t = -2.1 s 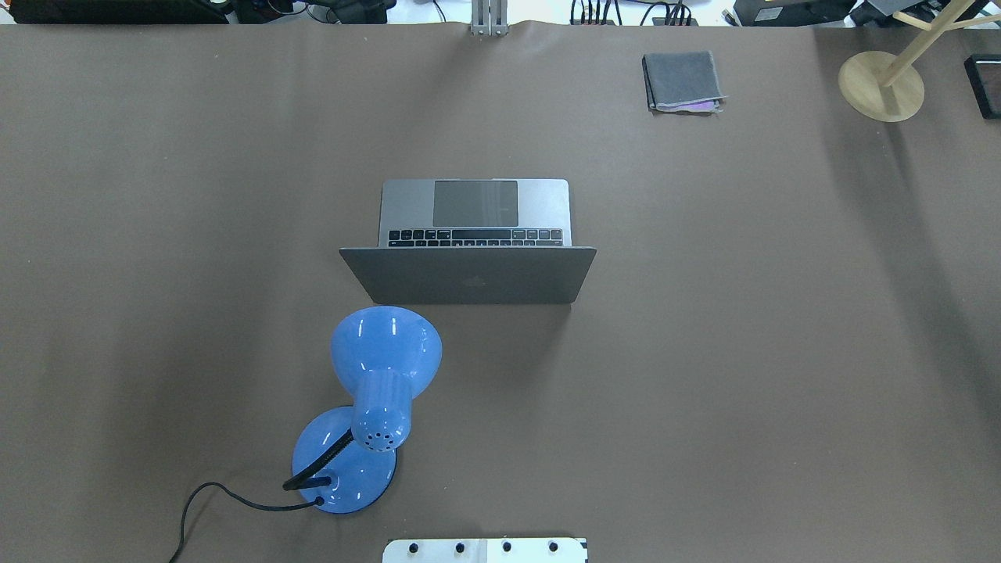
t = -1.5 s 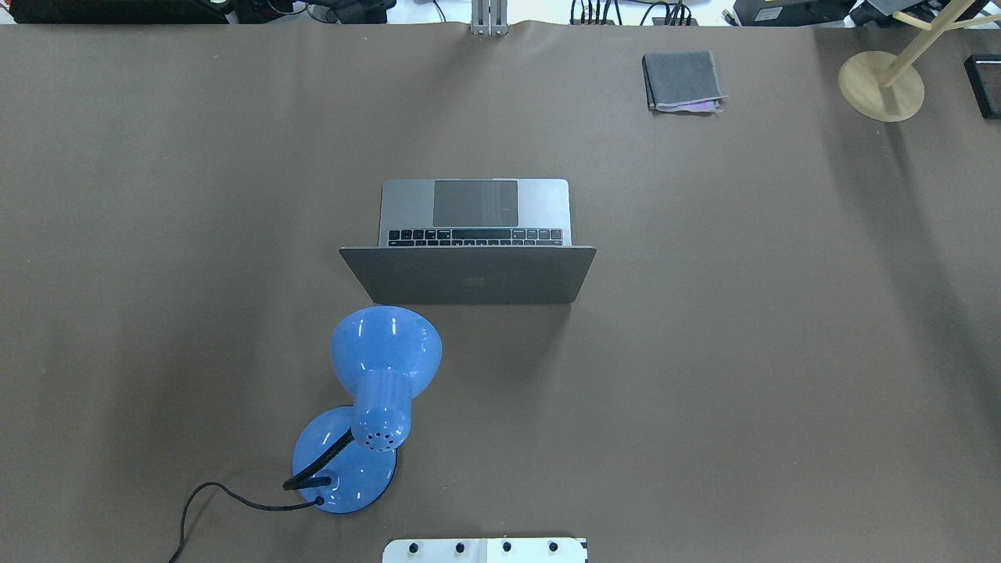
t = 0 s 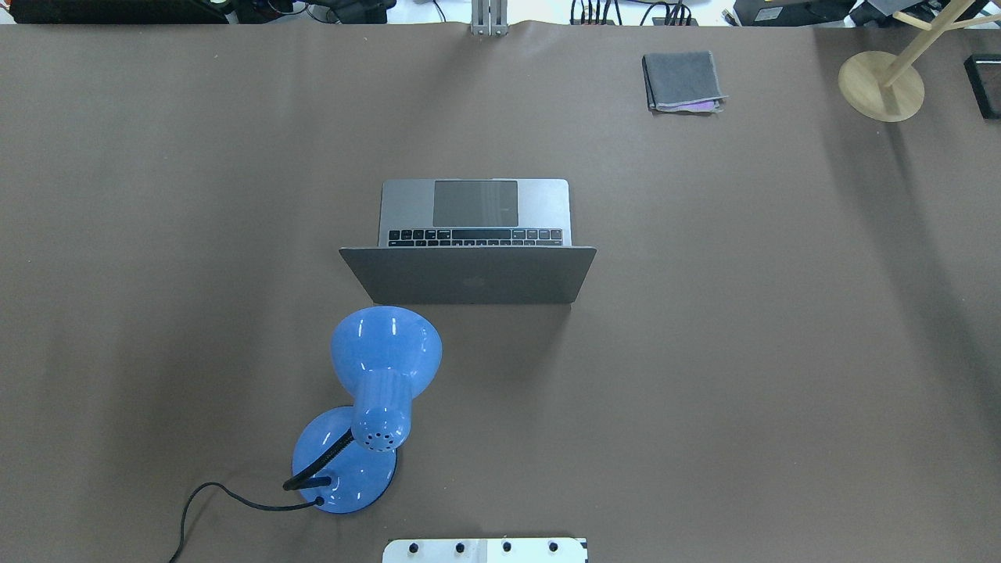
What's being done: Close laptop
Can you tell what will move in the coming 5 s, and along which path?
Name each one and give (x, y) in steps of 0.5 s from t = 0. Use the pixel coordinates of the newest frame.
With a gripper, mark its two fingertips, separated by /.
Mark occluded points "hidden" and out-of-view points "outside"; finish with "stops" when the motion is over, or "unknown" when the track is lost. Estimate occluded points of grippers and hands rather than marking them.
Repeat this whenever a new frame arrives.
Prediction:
robot's left gripper: outside outside outside outside outside/(28, 76) (137, 127)/(199, 104) (257, 170)/(305, 148) (328, 201)/(333, 199) (352, 234)/(352, 234) (363, 262)/(363, 262) (370, 279)/(370, 279)
robot's right gripper: outside outside outside (990, 103)/outside (847, 92)/(906, 99) (746, 134)/(804, 143) (693, 181)/(736, 189) (656, 250)/(656, 250) (622, 286)/(622, 286) (604, 298)/(604, 298) (588, 294)/(588, 294)

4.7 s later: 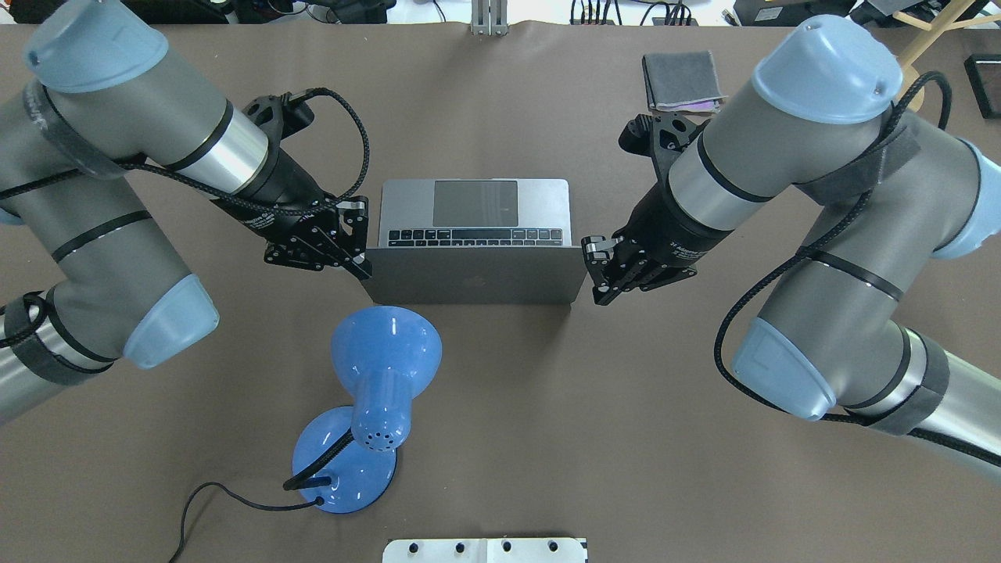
robot's left gripper: (368, 272)/(368, 272) (371, 283)/(371, 283) (378, 282)/(378, 282) (400, 261)/(400, 261) (413, 217)/(413, 217) (414, 190)/(414, 190) (414, 180)/(414, 180) (406, 182)/(406, 182) (410, 193)/(410, 193) (415, 184)/(415, 184) (317, 144)/(339, 136)
robot's right gripper: (598, 298)/(598, 298) (579, 287)/(579, 287) (559, 267)/(559, 267) (552, 239)/(552, 239) (544, 215)/(544, 215) (518, 188)/(518, 188) (507, 172)/(507, 172) (515, 178)/(515, 178) (514, 189)/(514, 189) (510, 140)/(511, 140) (568, 99)/(597, 104)

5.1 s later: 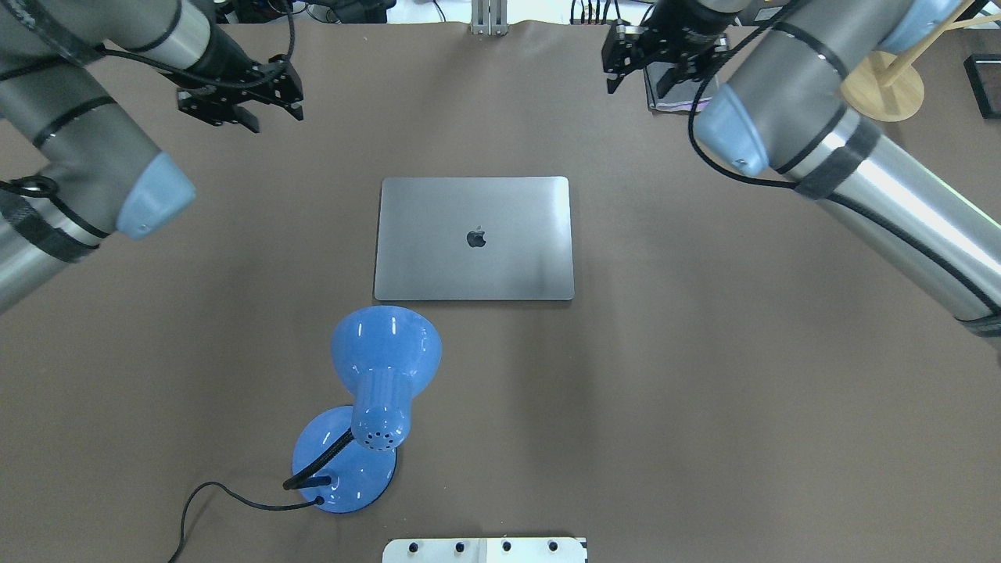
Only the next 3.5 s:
robot's left gripper: (261, 127)/(299, 116) (33, 82)/(114, 79) outside outside outside outside stops
robot's right gripper: (615, 90)/(656, 93) (812, 82)/(877, 73) (953, 140)/outside outside outside outside stops

